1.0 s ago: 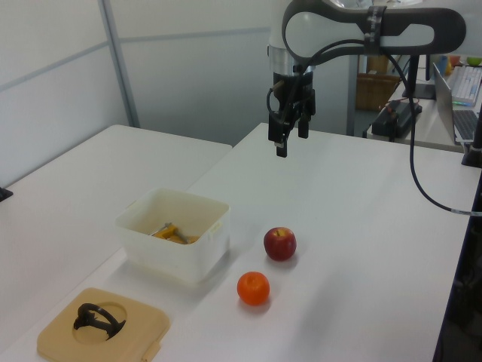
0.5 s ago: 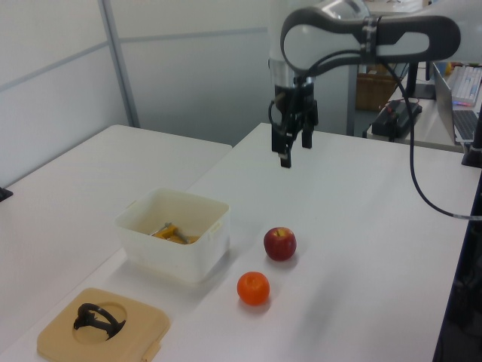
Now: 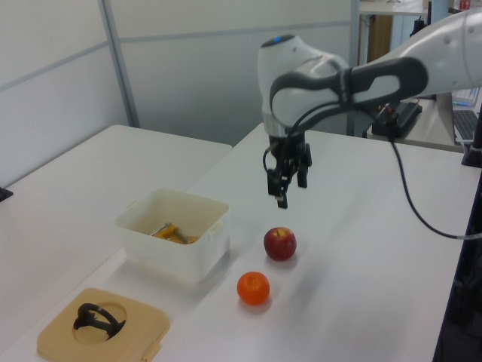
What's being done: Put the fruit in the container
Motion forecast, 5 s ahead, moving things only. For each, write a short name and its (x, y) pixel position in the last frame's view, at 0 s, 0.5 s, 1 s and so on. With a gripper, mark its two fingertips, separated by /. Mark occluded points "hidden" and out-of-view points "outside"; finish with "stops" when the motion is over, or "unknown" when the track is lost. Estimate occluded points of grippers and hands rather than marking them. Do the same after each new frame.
red apple: (280, 244) (280, 244) (280, 244) (267, 195) (232, 172) (204, 198) (206, 230) stops
orange: (253, 288) (253, 288) (253, 288) (253, 288) (253, 288) (253, 288) (253, 288) (253, 288) (254, 288) (242, 271) (219, 226)
gripper: (302, 189)/(283, 208) (294, 220)/(277, 240) (289, 232)/(274, 250) (278, 188)/(261, 204) (236, 152)/(219, 170) (212, 181)/(196, 200) (223, 197)/(204, 218) (253, 245)/(239, 271) (263, 270)/(251, 298) (253, 267)/(242, 290) (230, 216)/(216, 237)

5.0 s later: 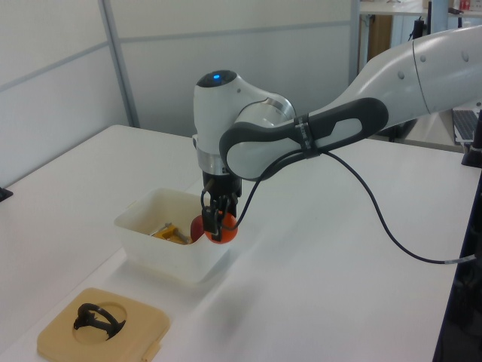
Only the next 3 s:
orange: (221, 227) (188, 209) hidden hidden hidden hidden hidden
gripper: (231, 218)/(217, 238) (198, 200)/(183, 219) (201, 200)/(179, 221) (256, 187)/(235, 212) (295, 166)/(274, 190) (289, 162)/(266, 181) (290, 157)/(266, 176)

